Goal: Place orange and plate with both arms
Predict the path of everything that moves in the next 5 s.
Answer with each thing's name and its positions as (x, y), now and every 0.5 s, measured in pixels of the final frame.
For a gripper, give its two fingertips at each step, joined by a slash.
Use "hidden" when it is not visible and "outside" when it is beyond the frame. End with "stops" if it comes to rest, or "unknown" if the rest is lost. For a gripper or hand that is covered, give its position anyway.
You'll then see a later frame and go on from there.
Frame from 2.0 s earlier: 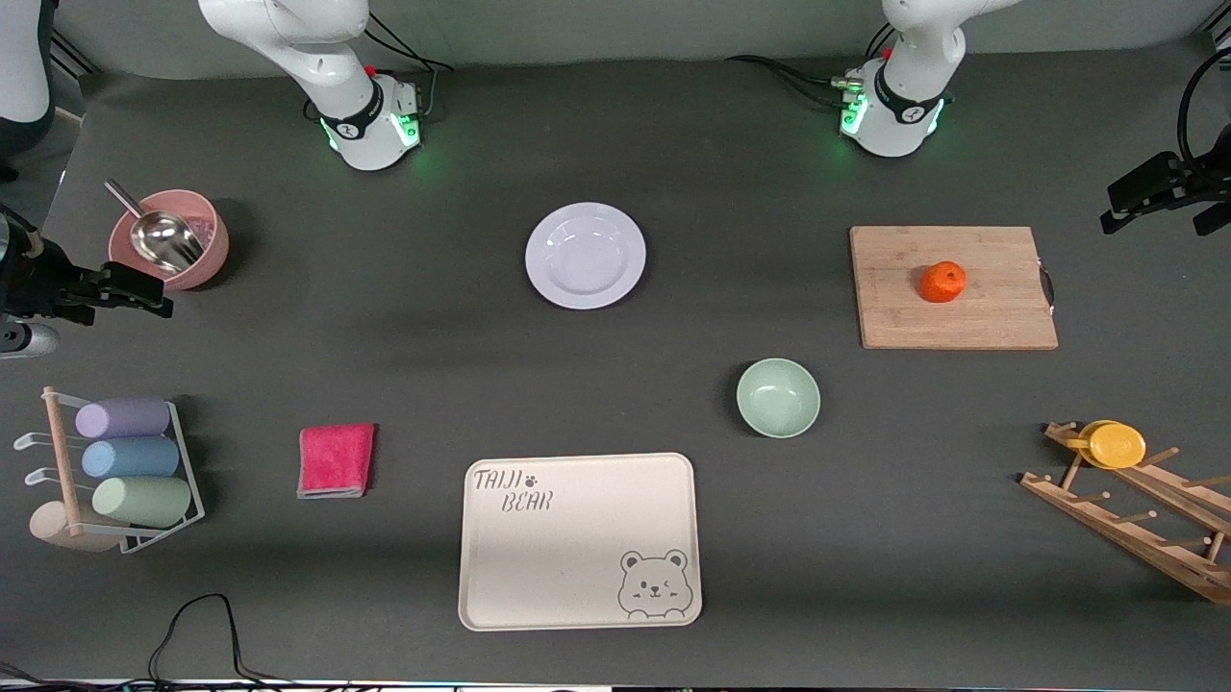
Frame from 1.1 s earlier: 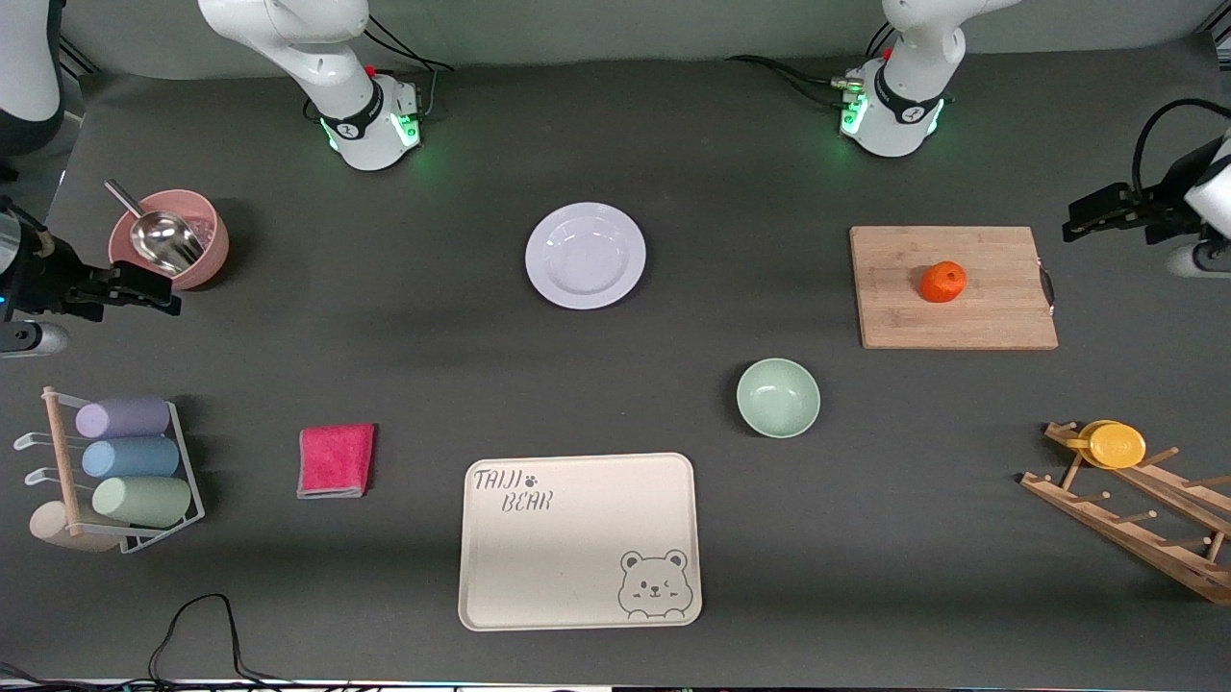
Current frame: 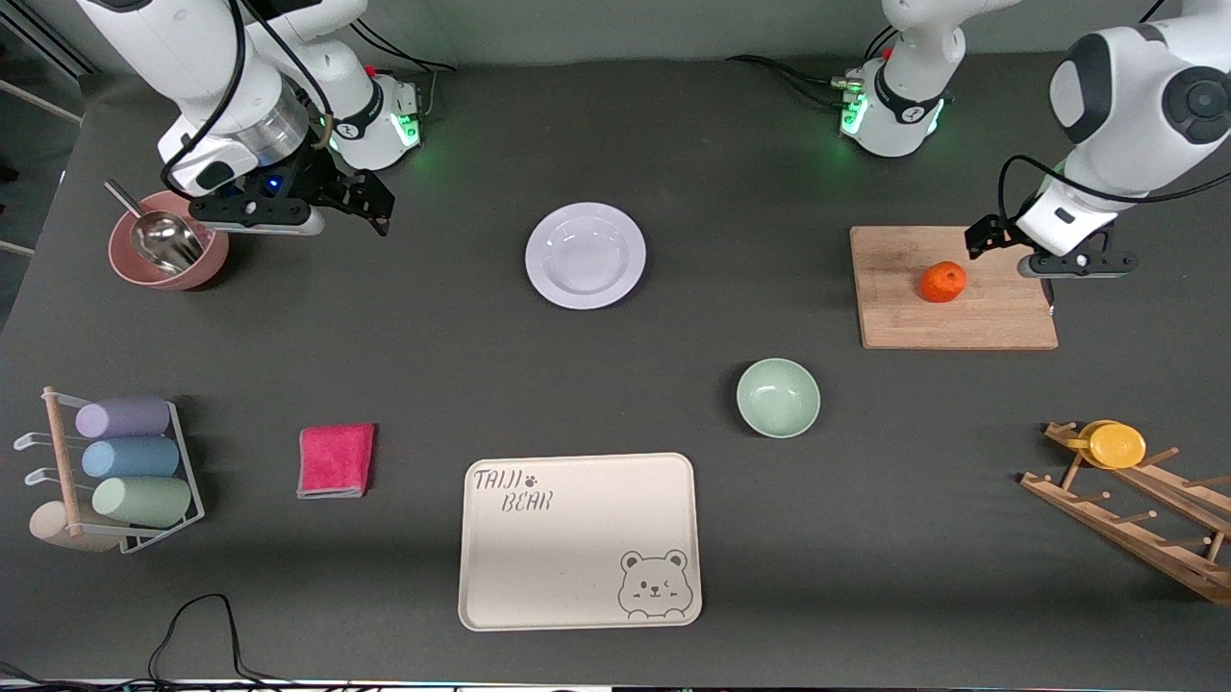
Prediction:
orange: (942, 283) (942, 283) (941, 283) (938, 284) (938, 283) (942, 274) (880, 242) (771, 193) (680, 186) (628, 227) (601, 242)
robot's left gripper: (973, 255)/(1033, 254) (951, 266)/(1007, 265) (931, 283)/(983, 283) (911, 289)/(961, 289) (914, 291)/(953, 290) (921, 290)/(957, 290) (912, 234)/(953, 237) (795, 175)/(840, 173) (638, 186)/(679, 178) (602, 249)/(636, 236) (578, 259)/(610, 245)
robot's right gripper: (317, 228)/(383, 231) (314, 244)/(366, 232) (385, 252)/(414, 230) (441, 260)/(456, 234) (469, 264)/(477, 240) (473, 263)/(479, 244) (474, 263)/(480, 245) stops

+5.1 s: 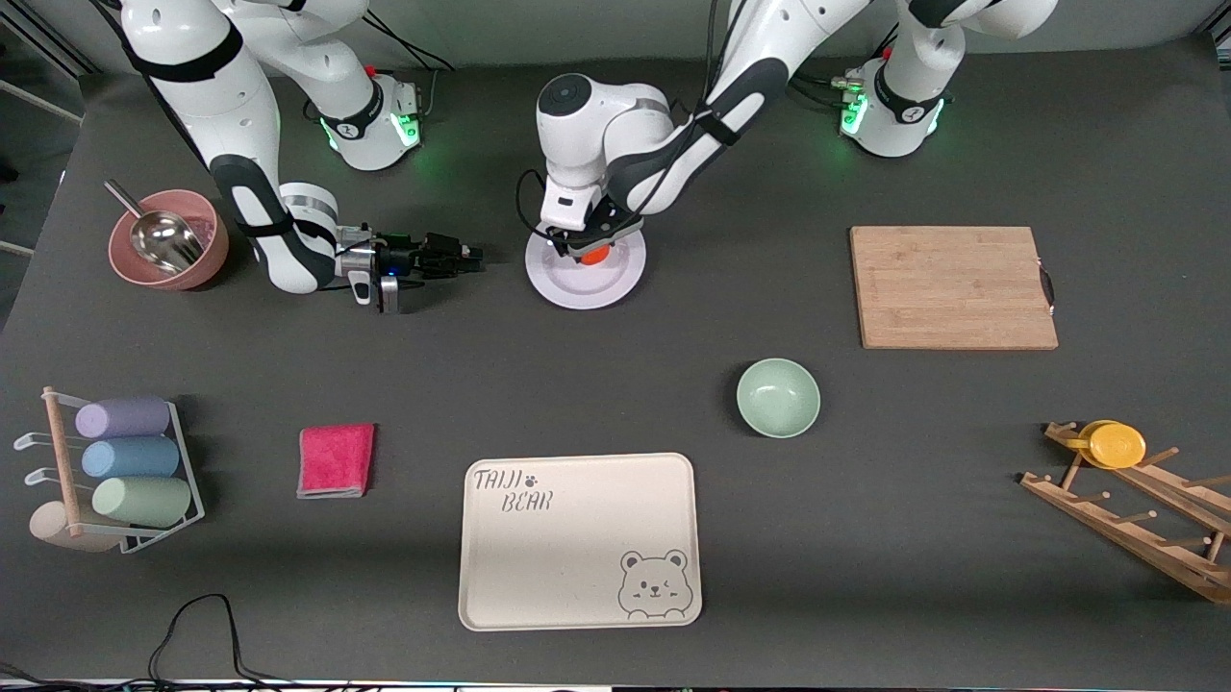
orange: (594, 246) (593, 252) (592, 254) (592, 254) (592, 254) (592, 254) (593, 255) (593, 259) (594, 263) (592, 283) (587, 320)
pale lavender plate: (585, 256) (585, 256) (585, 256) (585, 256) (585, 256) (585, 256) (585, 256) (586, 259) (586, 262) (583, 282) (577, 320)
robot's left gripper: (576, 257)/(606, 243) (576, 262)/(605, 247) (567, 267)/(608, 247) (571, 279)/(614, 256) (635, 294)/(688, 266) (839, 317)/(909, 303) (972, 339)/(1043, 329) (1036, 299)/(1113, 282) (1060, 294)/(1142, 284) (1040, 284)/(1117, 272) (1045, 284)/(1125, 277)
robot's right gripper: (479, 265)/(483, 254) (479, 265)/(483, 254) (480, 267)/(483, 257) (481, 267)/(484, 257) (487, 271)/(490, 261) (514, 271)/(517, 260) (532, 271)/(536, 260) (538, 269)/(539, 264) (540, 270)/(540, 269) (528, 273)/(528, 272) (520, 331)/(521, 330)

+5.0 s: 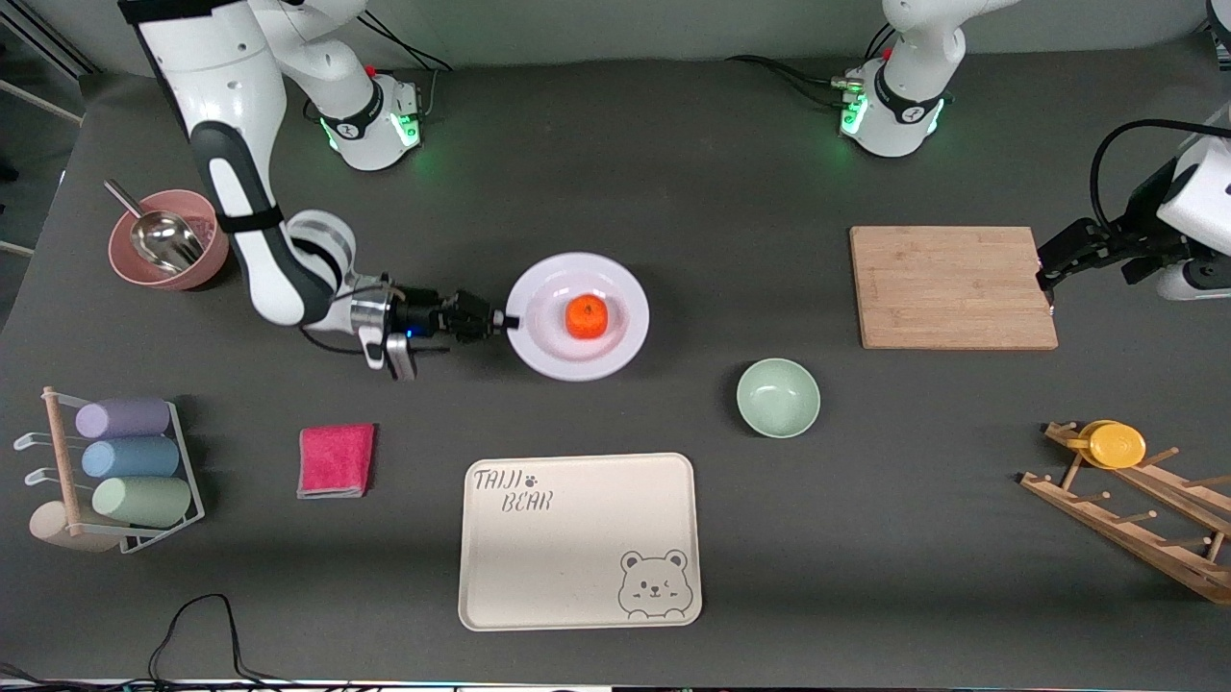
orange: (587, 315) (592, 398) (596, 481) (595, 508) stops
pale lavender plate: (577, 315) (582, 398) (587, 481) (585, 508) (585, 504) stops
robot's right gripper: (521, 324)/(521, 323) (530, 442)/(530, 442) (525, 515)/(525, 514) (524, 517)/(524, 517) (527, 511)/(528, 511) (536, 506)/(536, 506) (536, 506)/(537, 504) (536, 509)/(539, 507) (530, 503)/(535, 500) (489, 507)/(498, 503) (426, 502)/(436, 498)

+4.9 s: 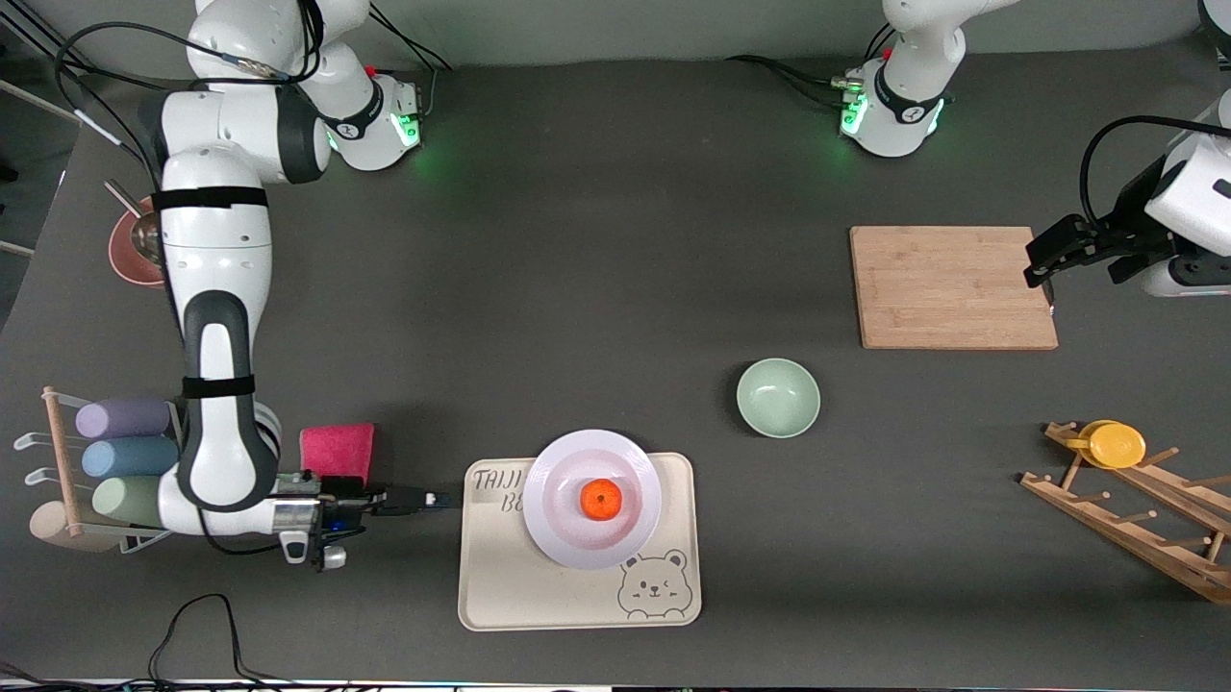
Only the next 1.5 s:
robot's right gripper: (442, 505)/(450, 501) (303, 472)/(334, 456) (110, 387)/(176, 365) (70, 312)/(146, 299)

